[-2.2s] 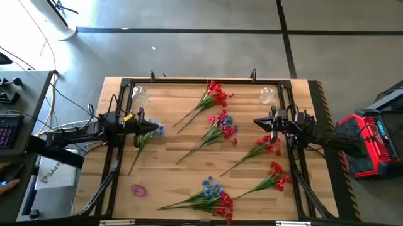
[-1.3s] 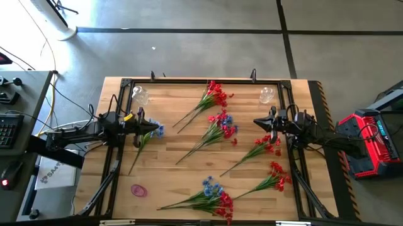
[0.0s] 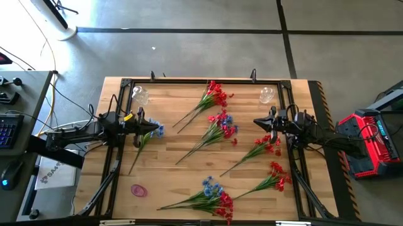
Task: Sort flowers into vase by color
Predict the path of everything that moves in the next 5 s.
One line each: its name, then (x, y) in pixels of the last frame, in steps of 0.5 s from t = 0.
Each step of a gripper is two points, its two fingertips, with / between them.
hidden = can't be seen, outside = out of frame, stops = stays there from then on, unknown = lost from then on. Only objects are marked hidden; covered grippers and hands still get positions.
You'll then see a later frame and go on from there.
robot's left gripper: (159, 127)/(159, 127) (159, 127)/(159, 127) (159, 127)/(159, 127) (156, 122)/(156, 122) (156, 122)/(156, 122) (155, 114)/(155, 114) (161, 110)/(161, 110) (165, 103)/(166, 104) (173, 109)/(175, 111) (176, 115)/(179, 118) (187, 113)/(190, 116)
robot's right gripper: (253, 121)/(253, 121) (253, 121)/(253, 121) (253, 121)/(253, 121) (253, 116)/(253, 116) (252, 115)/(252, 115) (250, 105)/(250, 105) (232, 106)/(232, 105) (235, 107)/(238, 106) (233, 120)/(237, 120) (225, 134)/(229, 134) (239, 141)/(244, 140)

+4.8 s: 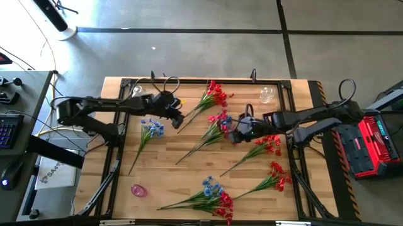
red flower bunch: (205, 100) (205, 100) (204, 100) (207, 99) (215, 91) (223, 102) (228, 107) (223, 107) (222, 104) (222, 102) (222, 100)
robot's left gripper: (181, 114)/(184, 117) (190, 108)/(193, 111) (190, 112)/(192, 115) (190, 110)/(190, 110) (202, 104)/(202, 104) (205, 118)/(205, 118) (206, 125)/(206, 125) (208, 121)/(208, 124) (212, 119)/(212, 123) stops
robot's right gripper: (230, 139)/(235, 138) (242, 143)/(247, 142) (242, 147)/(246, 146) (239, 147)/(244, 146) (217, 132)/(220, 130) (213, 121)/(216, 116) (212, 118)/(213, 114) (212, 119)/(212, 119) (212, 115)/(212, 115) (214, 109)/(214, 109) (214, 111)/(214, 111)

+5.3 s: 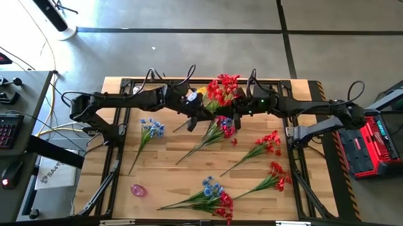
red flower bunch: (222, 99) (219, 90) (190, 65) (150, 56) (123, 57) (123, 62) (124, 67) stops
robot's left gripper: (214, 118)/(214, 119) (215, 113)/(215, 113) (192, 82)/(192, 82) (144, 68)/(144, 68) (131, 69)/(131, 69) (130, 76)/(131, 76) (131, 82)/(137, 82) (132, 89)/(137, 89) (138, 91)/(142, 92) (138, 89)/(142, 91) (159, 90)/(162, 95)
robot's right gripper: (214, 111)/(214, 111) (216, 107)/(217, 104) (229, 99)/(232, 94) (224, 100)/(227, 97) (215, 101)/(219, 97) (215, 101)/(219, 98) (214, 105)/(218, 102) (223, 114)/(228, 113) (229, 120)/(235, 119) (242, 139)/(249, 137) (244, 157)/(251, 157)

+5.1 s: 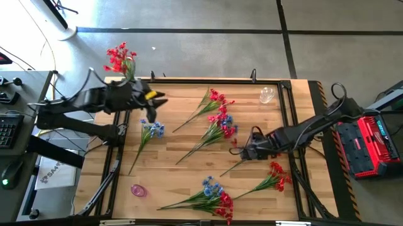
red flower bunch: (258, 150) (258, 149) (252, 143) (235, 126) (220, 106) (211, 98) (209, 92) (186, 76) (148, 63) (126, 58) (124, 61)
robot's left gripper: (166, 96)/(168, 100) (179, 111)/(180, 116) (186, 123)/(187, 128) (199, 125)/(199, 130) (209, 119)/(208, 124) (213, 115)/(213, 122) (214, 117)/(214, 118) (190, 96)/(191, 96) (148, 76)/(148, 76) (135, 71)/(135, 71) (131, 77)/(131, 77)
robot's right gripper: (245, 158)/(253, 158) (248, 152)/(255, 156) (249, 150)/(250, 150) (232, 138)/(232, 138) (220, 116)/(220, 116) (209, 110)/(209, 110) (207, 110)/(207, 110) (228, 107)/(232, 105) (235, 109)/(239, 107) (237, 108)/(241, 106) (238, 107)/(243, 104)

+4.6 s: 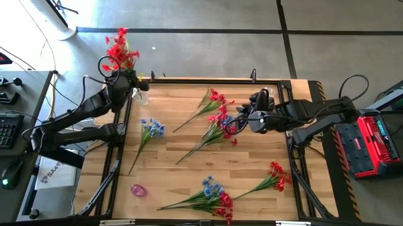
red flower bunch: (125, 57) (123, 62) (124, 64) (132, 75) (132, 74) (135, 75) stops
red flower bunch: (269, 181) (269, 181) (269, 181) (269, 181) (269, 181) (269, 181) (269, 181) (269, 178) (268, 175) (268, 171) (244, 164)
robot's left gripper: (134, 71)/(134, 71) (130, 77)/(130, 77) (128, 78)/(132, 78) (131, 81)/(140, 83) (125, 78)/(134, 80) (120, 68)/(128, 71) (121, 61)/(129, 67) (141, 69)/(145, 77) (166, 84)/(169, 93) (186, 100)/(187, 110) (198, 111)/(197, 122)
robot's right gripper: (237, 108)/(242, 106) (238, 106)/(243, 104) (240, 108)/(245, 106) (242, 135)/(249, 135) (246, 151)/(255, 151) (253, 175)/(261, 175) (265, 191)/(269, 184) (269, 188)/(268, 180) (269, 181)/(269, 180) (265, 170)/(265, 170) (240, 158)/(240, 158)

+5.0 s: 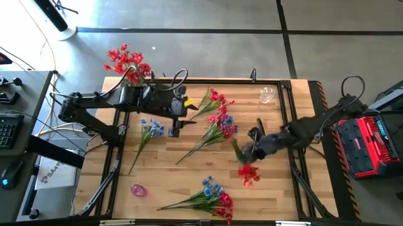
red flower bunch: (244, 164) (225, 163) (221, 161) (219, 158) (219, 151) (223, 138) (226, 122) (212, 93) (175, 79) (138, 69) (117, 65)
robot's left gripper: (198, 111)/(197, 122) (208, 122)/(204, 133) (208, 130)/(204, 140) (208, 132)/(205, 138) (204, 133)/(204, 133) (205, 137)/(205, 137) (211, 124)/(211, 124) (205, 108)/(205, 108) (174, 96)/(174, 96) (145, 83)/(145, 83) (123, 81)/(123, 81)
robot's right gripper: (240, 158)/(240, 158) (220, 159)/(220, 159) (216, 157)/(216, 157) (214, 154)/(214, 154) (210, 144)/(210, 144) (222, 117)/(221, 115) (246, 95)/(245, 90) (228, 119)/(229, 114) (223, 128)/(224, 122) (224, 125)/(225, 120) (225, 125)/(226, 120)

